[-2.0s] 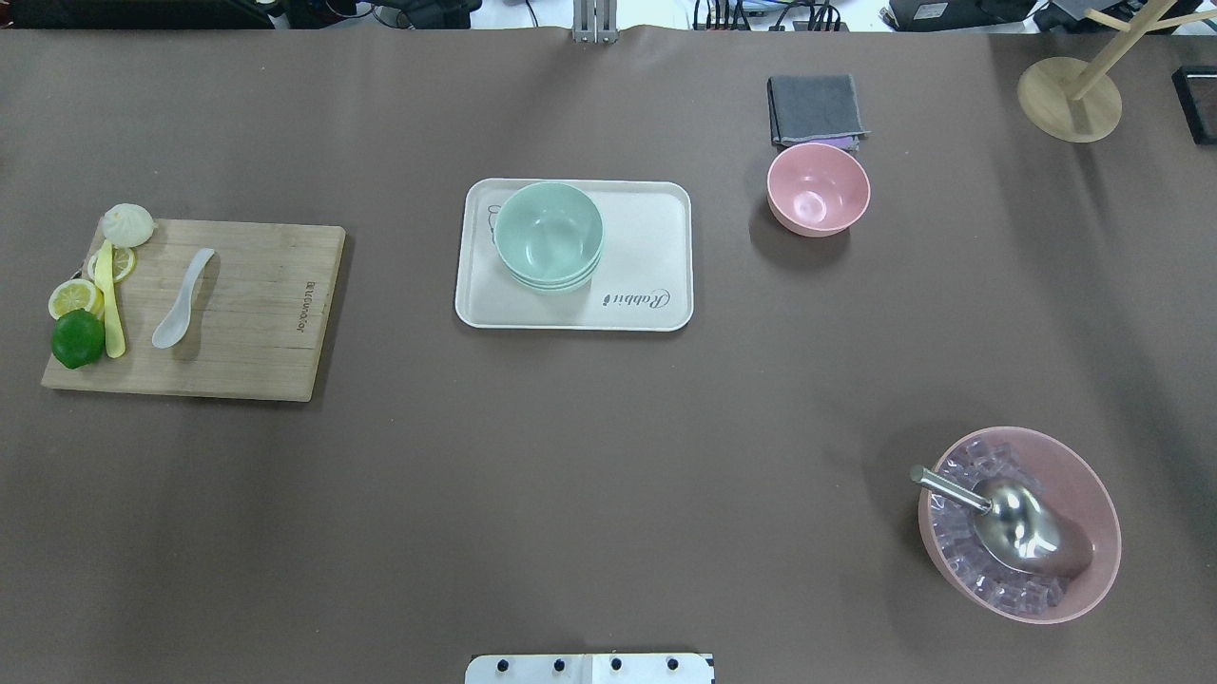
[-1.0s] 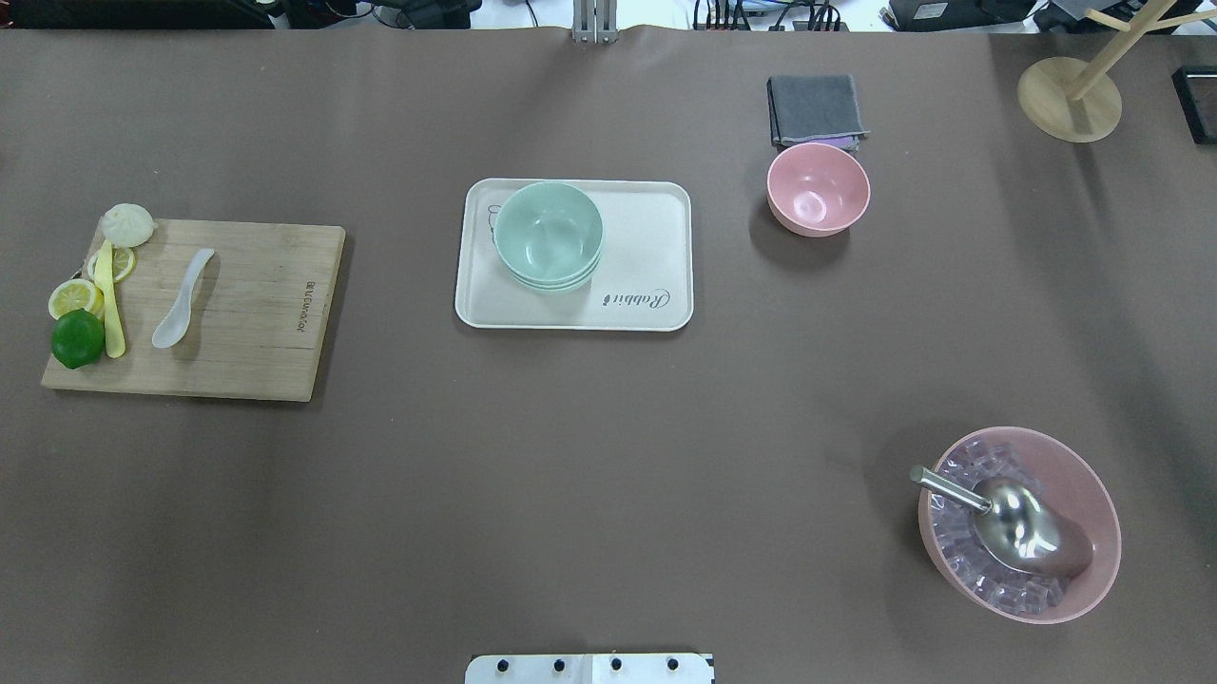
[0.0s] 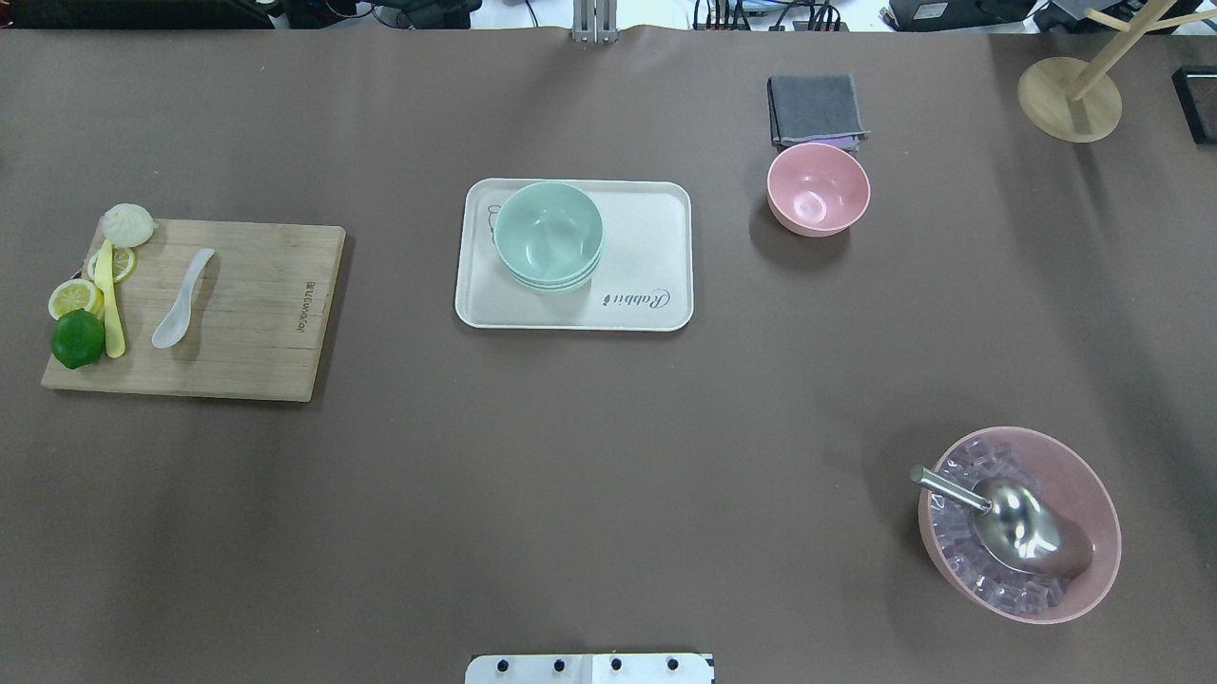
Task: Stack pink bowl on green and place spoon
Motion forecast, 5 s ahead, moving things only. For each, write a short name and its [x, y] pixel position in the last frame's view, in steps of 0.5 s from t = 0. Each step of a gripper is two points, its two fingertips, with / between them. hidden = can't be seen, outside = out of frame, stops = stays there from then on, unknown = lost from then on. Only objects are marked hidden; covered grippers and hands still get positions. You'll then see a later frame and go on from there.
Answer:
small pink bowl: [818, 190] [818, 190] [818, 190] [818, 190] [818, 190] [818, 190] [818, 190] [818, 190] [818, 190] [811, 171] [799, 130]
robot's left gripper: outside outside outside outside outside outside outside outside outside outside outside/[9, 158]
robot's right gripper: outside outside outside outside [1066, 134]/[1141, 130] [934, 155]/[1002, 153] [873, 179]/[938, 180] [831, 193]/[892, 197] [838, 203]/[876, 207] [862, 187]/[865, 188] [841, 146]/[843, 147]

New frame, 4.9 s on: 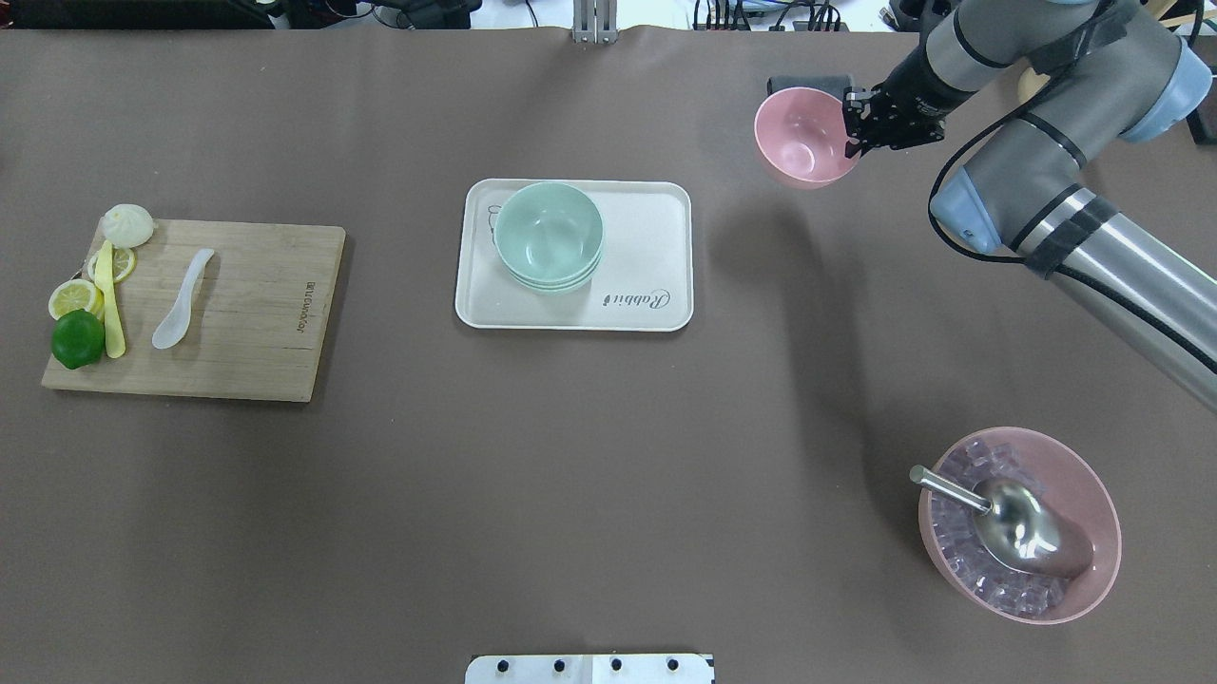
small pink bowl: [806, 137] [780, 113] [753, 89] [744, 80] [742, 82] [740, 83] [736, 80] [714, 76] [624, 128] [565, 166] [548, 186]
white soup spoon: [181, 302] [181, 302] [181, 302] [181, 302] [181, 302] [189, 305] [185, 299] [189, 259] [252, 213] [289, 187] [293, 190]
robot's left gripper: outside [54, 184]/[123, 183] [148, 228]/[215, 227] [176, 261]/[232, 262] [170, 273]/[219, 276] [190, 283]/[218, 285] [197, 287]/[201, 287] [204, 237]/[209, 237] [283, 170]/[288, 168] [303, 167]/[308, 165] [306, 172]/[311, 170]
robot's right gripper: [849, 155]/[852, 156] [818, 126]/[821, 127] [792, 106]/[795, 107] [788, 104]/[791, 105] [786, 105]/[789, 107] [785, 107]/[788, 109] [784, 106]/[787, 108] [764, 94]/[767, 95] [668, 142]/[671, 144] [605, 206]/[608, 207] [590, 222]/[593, 223]

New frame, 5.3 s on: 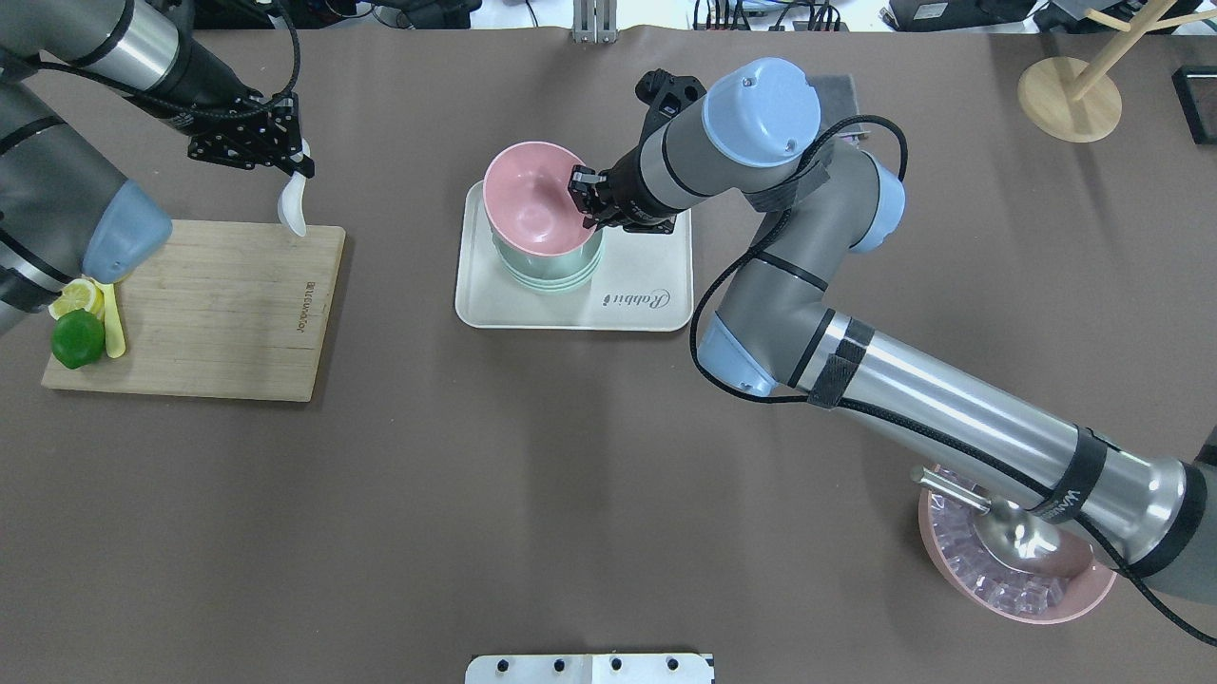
small pink bowl: [538, 198] [538, 201] [544, 219] stops
white soup spoon: [295, 192] [295, 192] [295, 192] [347, 172] [434, 168] [532, 184] [547, 194] [546, 210] stops
robot's left gripper: [306, 173]/[311, 172] [305, 174]/[310, 172] [304, 175]/[309, 173] [335, 152]/[340, 150] [459, 136]/[464, 134] [543, 146]/[548, 145] [543, 158]/[557, 156] [474, 159]/[536, 149] [225, 132]/[295, 137] outside outside
robot's right gripper: [588, 222]/[591, 223] [588, 224]/[591, 225] [578, 213]/[609, 226] [606, 152]/[669, 181] [665, 110]/[730, 139] [688, 103]/[752, 133] [691, 104]/[754, 133] [730, 88]/[794, 117] [901, 104]/[973, 107] [1169, 136]/outside outside

